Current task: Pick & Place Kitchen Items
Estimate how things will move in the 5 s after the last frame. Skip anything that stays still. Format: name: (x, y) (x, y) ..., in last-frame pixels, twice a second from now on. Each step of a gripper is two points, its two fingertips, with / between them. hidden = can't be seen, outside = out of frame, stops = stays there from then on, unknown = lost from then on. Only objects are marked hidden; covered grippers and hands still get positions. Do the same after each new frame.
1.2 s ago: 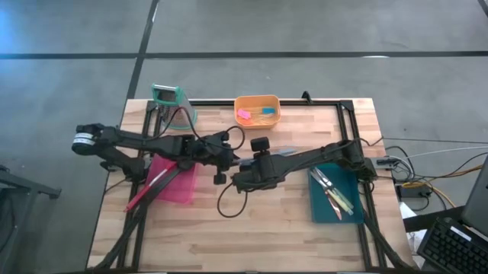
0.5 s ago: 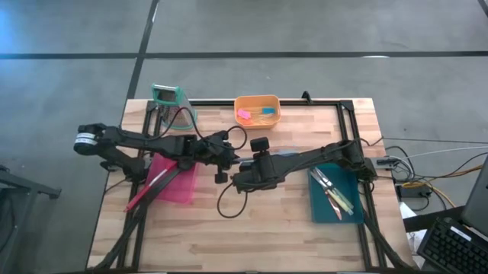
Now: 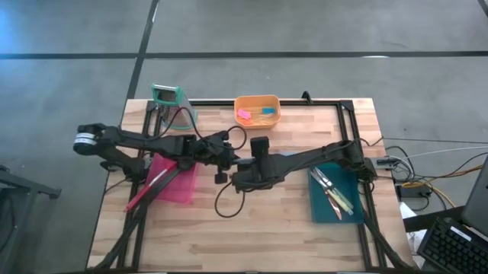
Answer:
light blue-gray serving spoon: (264, 158) (242, 144) (212, 148) (192, 161) (180, 168) (170, 174) (162, 178) (154, 181) stops
robot's left gripper: (239, 159)/(239, 163) (220, 148)/(221, 151) (189, 155)/(191, 158) (170, 172)/(172, 174) (159, 186)/(161, 188) (150, 190)/(153, 192) (147, 194)/(151, 196) (146, 189)/(155, 197) (197, 164)/(204, 177) (239, 159)/(241, 172) (249, 154)/(249, 167)
robot's right gripper: (259, 159)/(258, 151) (255, 157)/(256, 146) (274, 144)/(277, 136) (281, 137)/(281, 133) (289, 134)/(290, 130) (290, 135)/(292, 130) (290, 134)/(290, 131) (287, 135)/(288, 132) (263, 162)/(263, 162) (263, 176)/(263, 176) (267, 163)/(267, 162)

